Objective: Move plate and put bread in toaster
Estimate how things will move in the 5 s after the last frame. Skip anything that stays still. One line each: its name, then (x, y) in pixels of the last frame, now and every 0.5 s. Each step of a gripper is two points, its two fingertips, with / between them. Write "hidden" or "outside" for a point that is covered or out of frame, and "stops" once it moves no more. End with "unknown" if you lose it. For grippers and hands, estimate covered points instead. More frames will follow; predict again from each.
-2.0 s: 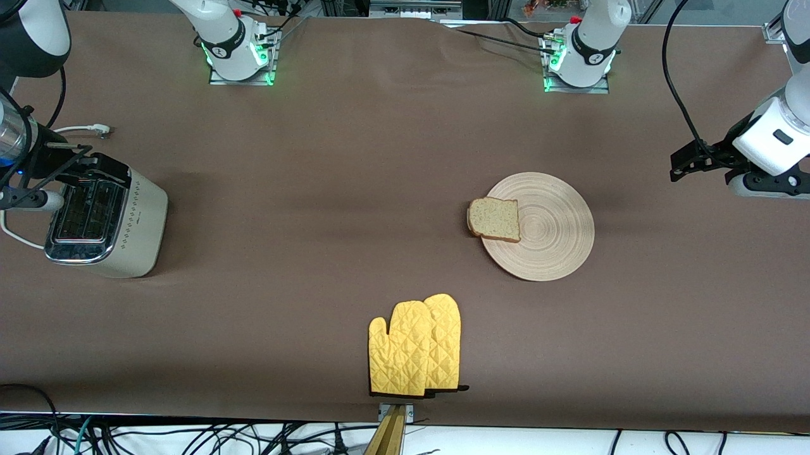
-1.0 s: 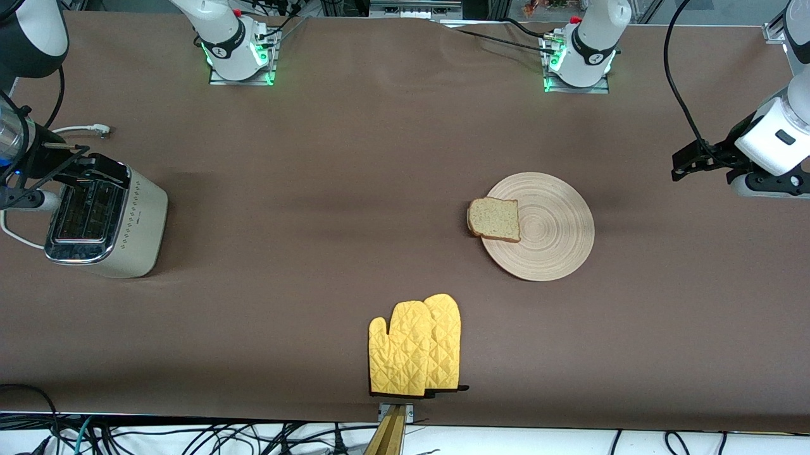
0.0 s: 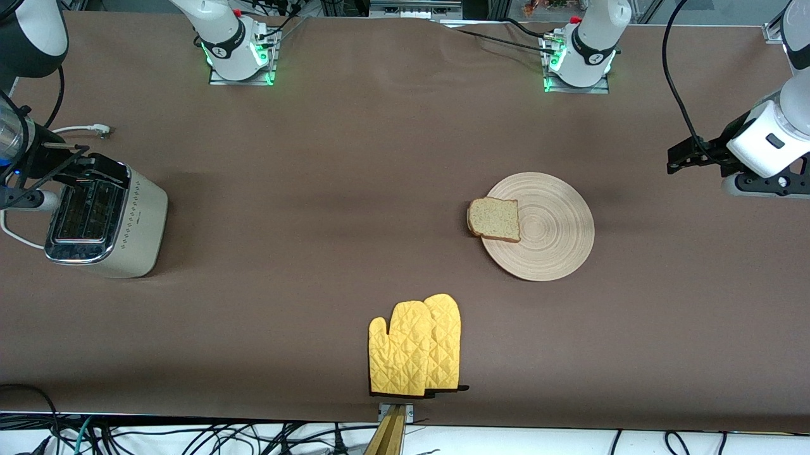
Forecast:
robot's left gripper: (670, 169)/(719, 171) (664, 160)/(712, 162) (665, 159)/(711, 164) (680, 175)/(709, 175) (683, 197)/(698, 201) (656, 209)/(656, 218) (612, 217)/(609, 228) (583, 219)/(580, 229) (564, 217)/(564, 225) stops
robot's right gripper: (77, 182)/(124, 184) (77, 182)/(124, 184) (78, 182)/(125, 184) (78, 182)/(125, 184) (78, 182)/(126, 184) (88, 183)/(134, 184) (103, 190)/(149, 190) (112, 194)/(156, 195) (144, 203)/(186, 201) (164, 209)/(203, 207) (181, 212)/(217, 210)

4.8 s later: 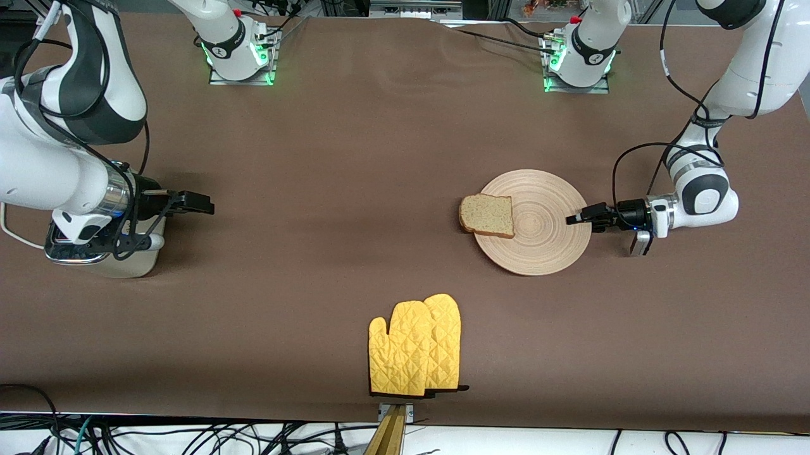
round wooden plate: (532, 222) (535, 228) (468, 218) (434, 215) (425, 217) (416, 219) stops
slice of bread: (486, 215) (487, 221) (423, 207) (392, 202) (384, 203) stops
robot's left gripper: (566, 221)/(566, 223) (569, 227)/(569, 228) (499, 223)/(499, 225) (453, 219)/(454, 220) (455, 221)/(457, 225) (493, 214)/(501, 226) (522, 221)/(542, 226) (590, 230)/(624, 235) (647, 228)/(694, 228) (679, 229)/(729, 227) (665, 200)/(713, 198)
robot's right gripper: (173, 212)/(210, 209) (189, 214)/(223, 212) (190, 216)/(224, 214) (191, 216)/(225, 215) (218, 223)/(249, 222) (270, 219)/(297, 221) (311, 210)/(334, 215) (332, 200)/(355, 207) (341, 199)/(363, 206) (353, 204)/(361, 206) (360, 206)/(363, 207)

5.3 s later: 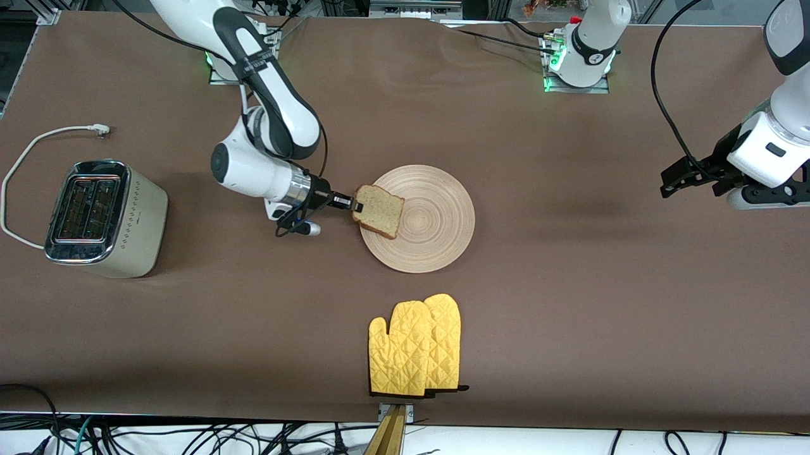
slice of bread: (378, 211) (288, 205) (175, 190) (80, 177) (39, 185) (40, 199) (53, 207) (57, 212) (61, 214) stops
robot's right gripper: (358, 207)/(360, 208) (263, 205)/(266, 205) (150, 190)/(153, 190) (52, 173)/(56, 174) (3, 183)/(8, 183) (12, 199)/(16, 199) (25, 208)/(29, 209) (37, 218)/(41, 219) (33, 226)/(56, 228) (2, 223)/(53, 226) (30, 225)/(79, 226)

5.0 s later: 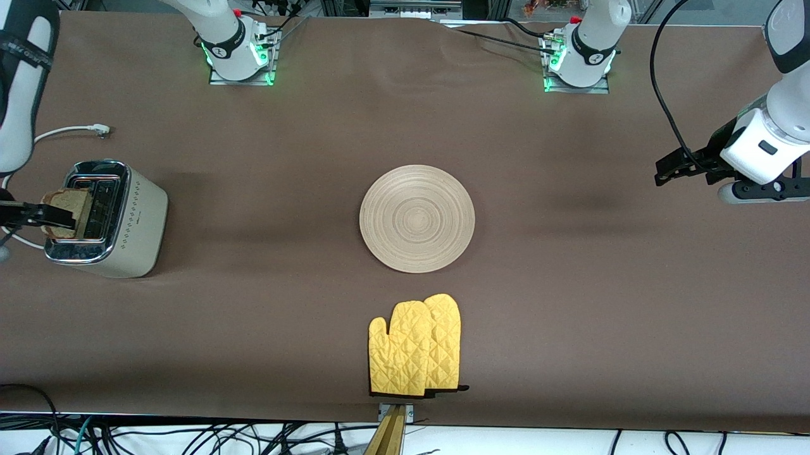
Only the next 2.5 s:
robot's right gripper: (24, 224)/(73, 224) (67, 232)/(113, 228) (90, 225)/(134, 219) (100, 207)/(144, 201) (73, 185)/(120, 181) (71, 181)/(119, 179)

